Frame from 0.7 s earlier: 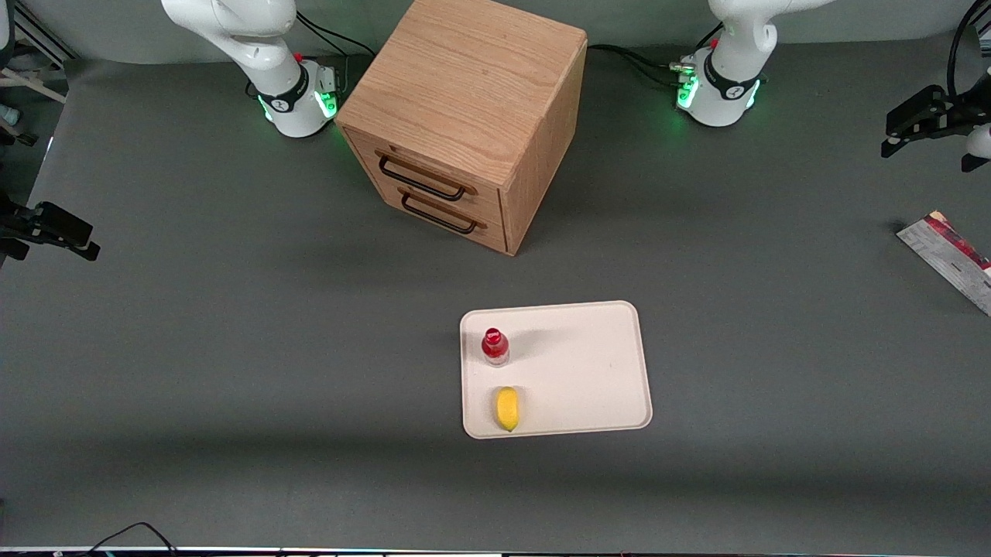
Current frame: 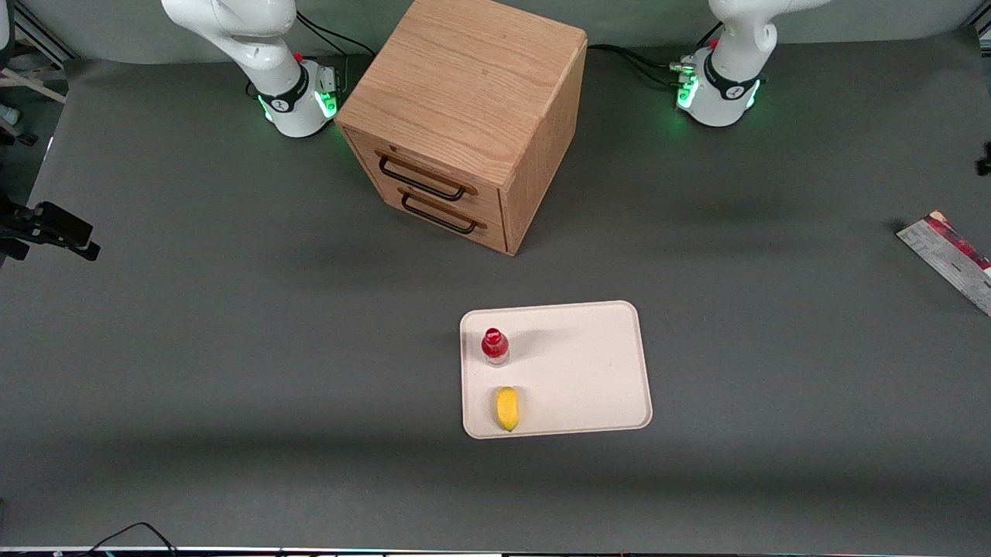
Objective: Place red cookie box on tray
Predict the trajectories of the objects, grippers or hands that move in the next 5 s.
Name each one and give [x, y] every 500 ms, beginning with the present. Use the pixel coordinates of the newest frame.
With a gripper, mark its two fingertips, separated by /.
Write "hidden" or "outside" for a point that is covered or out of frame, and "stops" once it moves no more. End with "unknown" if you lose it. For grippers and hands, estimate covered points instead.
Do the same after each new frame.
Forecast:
red cookie box: [958, 268] [958, 268] [960, 267] [965, 264] [981, 260] hidden [941, 269] [823, 286] [665, 315] [630, 347] [630, 353]
right gripper: [979, 170]/[986, 152] [974, 225]/[984, 209] [970, 265]/[982, 252] [966, 267]/[982, 257] outside outside [935, 278]/[960, 272] [814, 294]/[837, 289] [651, 321]/[673, 316] [619, 347]/[642, 344] [650, 341]/[675, 337]

